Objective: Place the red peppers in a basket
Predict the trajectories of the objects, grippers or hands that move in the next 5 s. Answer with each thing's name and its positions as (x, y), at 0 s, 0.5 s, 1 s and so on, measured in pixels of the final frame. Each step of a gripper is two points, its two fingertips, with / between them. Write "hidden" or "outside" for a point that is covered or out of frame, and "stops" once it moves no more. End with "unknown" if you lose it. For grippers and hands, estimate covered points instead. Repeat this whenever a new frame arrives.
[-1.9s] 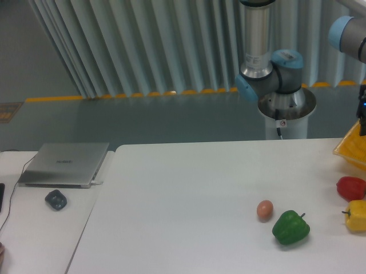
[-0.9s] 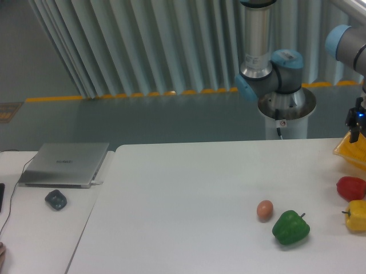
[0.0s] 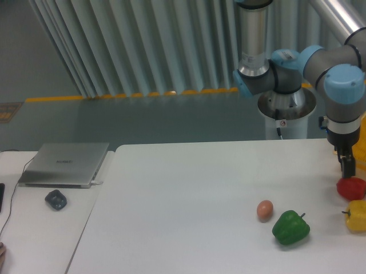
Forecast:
yellow bell pepper: (357, 216) (357, 216) (357, 216) (357, 216) (357, 216) (357, 216) (357, 216) (357, 216) (357, 216) (357, 230) (355, 243)
gripper: (339, 175)/(333, 150) (331, 181)/(335, 155) (333, 187)/(339, 161) (337, 194)/(343, 168) (341, 194)/(347, 168) (347, 191)/(350, 164) (351, 176)/(350, 170) (356, 188)/(356, 188) (361, 195)/(361, 195) outside (356, 224)/(352, 220)

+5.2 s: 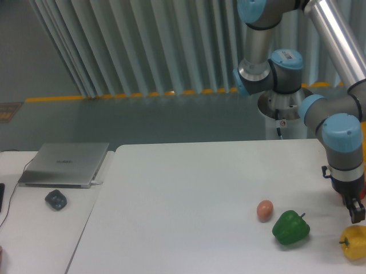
red bell pepper: (352, 188) (352, 188) (352, 188) (352, 188) (354, 189) (354, 173) (353, 154) hidden hidden hidden hidden
gripper: (351, 221)/(341, 198) (342, 199)/(340, 175) (346, 194)/(350, 169) (350, 197)/(354, 174) (354, 192)/(356, 180) (346, 187)/(346, 175) (354, 152)/(353, 141) outside outside outside outside

